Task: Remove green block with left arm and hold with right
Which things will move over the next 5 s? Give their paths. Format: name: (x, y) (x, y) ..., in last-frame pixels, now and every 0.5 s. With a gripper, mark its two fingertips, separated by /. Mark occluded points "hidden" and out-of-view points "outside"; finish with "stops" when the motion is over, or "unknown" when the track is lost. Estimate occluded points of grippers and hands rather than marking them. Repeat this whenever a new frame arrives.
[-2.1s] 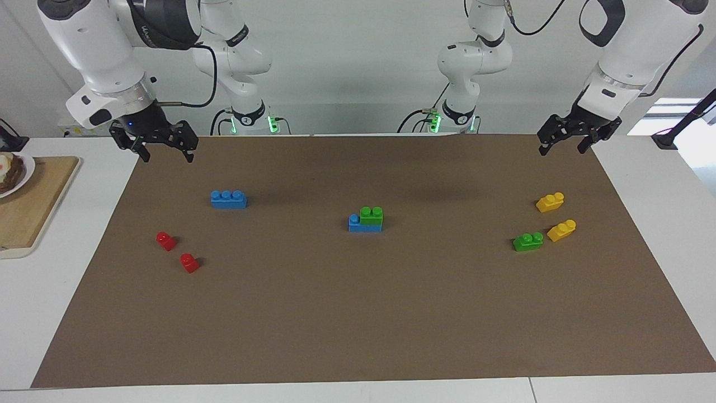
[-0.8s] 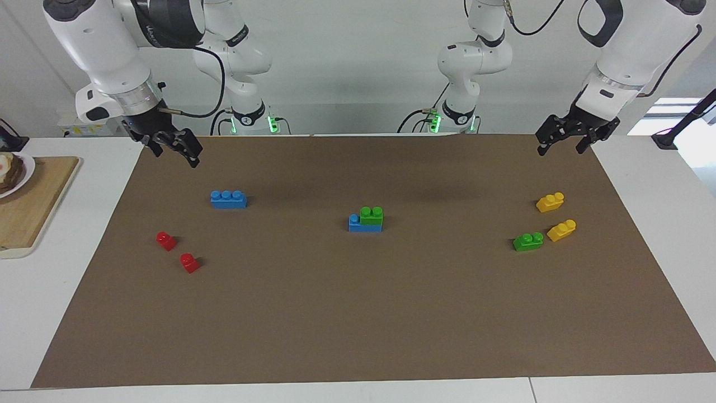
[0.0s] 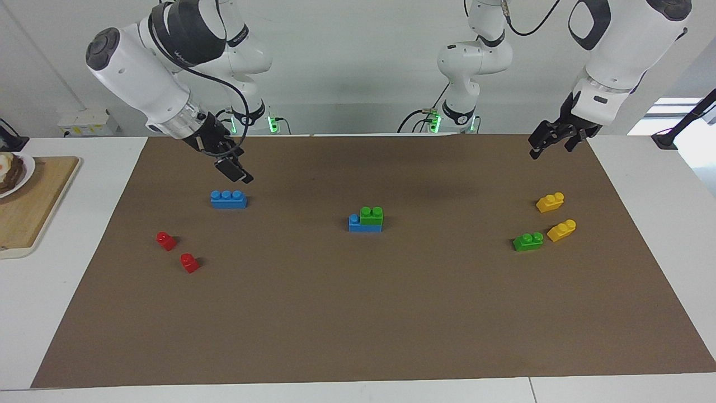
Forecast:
robot's left gripper: (537, 155)/(569, 148) (518, 157)/(543, 143) (502, 167)/(516, 145) (484, 175)/(488, 150) (440, 194)/(439, 168) (414, 205)/(410, 178) (401, 211)/(396, 185) (379, 218)/(373, 193) stops
robot's right gripper: (238, 154)/(248, 179) (276, 173)/(277, 203) (300, 181)/(299, 212) (320, 188)/(319, 216) (331, 194)/(331, 222) (339, 198)/(338, 225) (342, 204)/(342, 231) (353, 208)/(353, 234) (356, 212)/(356, 237) (355, 215)/(354, 240) (358, 218)/(357, 238)

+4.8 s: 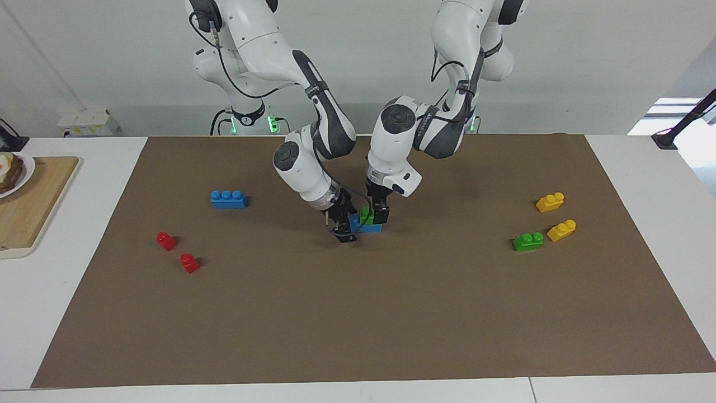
green block: (371, 215) (371, 216) (372, 216) (373, 215) (376, 211) (410, 195) (475, 173) (514, 180) (522, 192) (516, 203) (513, 204)
long blue block: (365, 224) (366, 225) (367, 225) (368, 225) (369, 224) (369, 225) (346, 228) (269, 230) (240, 230) stops
robot's left gripper: (376, 222)/(370, 197) (377, 224)/(371, 198) (377, 226)/(370, 201) (373, 224)/(369, 208) (375, 220)/(373, 210) (416, 197)/(416, 187) (479, 178)/(483, 170) (508, 179)/(517, 176) (513, 198)/(523, 197) (507, 204)/(516, 202) (504, 206)/(514, 204)
robot's right gripper: (356, 215)/(356, 240) (358, 222)/(358, 236) (359, 225)/(359, 234) (361, 225)/(361, 234) (361, 224)/(362, 233) (361, 225)/(362, 234) (337, 229)/(337, 239) (262, 231)/(261, 242) (231, 227)/(230, 238) stops

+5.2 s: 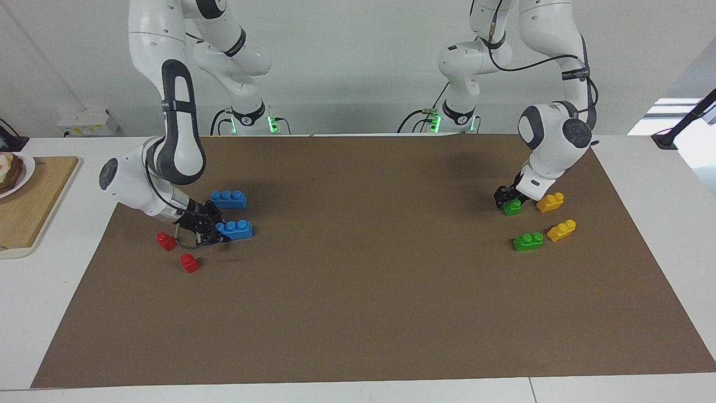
robot's left gripper: (500, 206)/(517, 203) (500, 207)/(526, 203) (513, 196)/(541, 192) (526, 180)/(557, 177) (527, 164)/(559, 162) (522, 159)/(556, 157) (527, 155)/(563, 154) (530, 158)/(565, 156) (532, 157)/(567, 155) (528, 157)/(564, 156) (519, 157)/(555, 157)
robot's right gripper: (229, 231)/(228, 240) (229, 229)/(228, 242) (231, 221)/(230, 246) (226, 210)/(223, 237) (205, 196)/(205, 223) (191, 173)/(202, 196) (177, 150)/(207, 162) (158, 162)/(198, 164) (154, 165)/(195, 166) stops

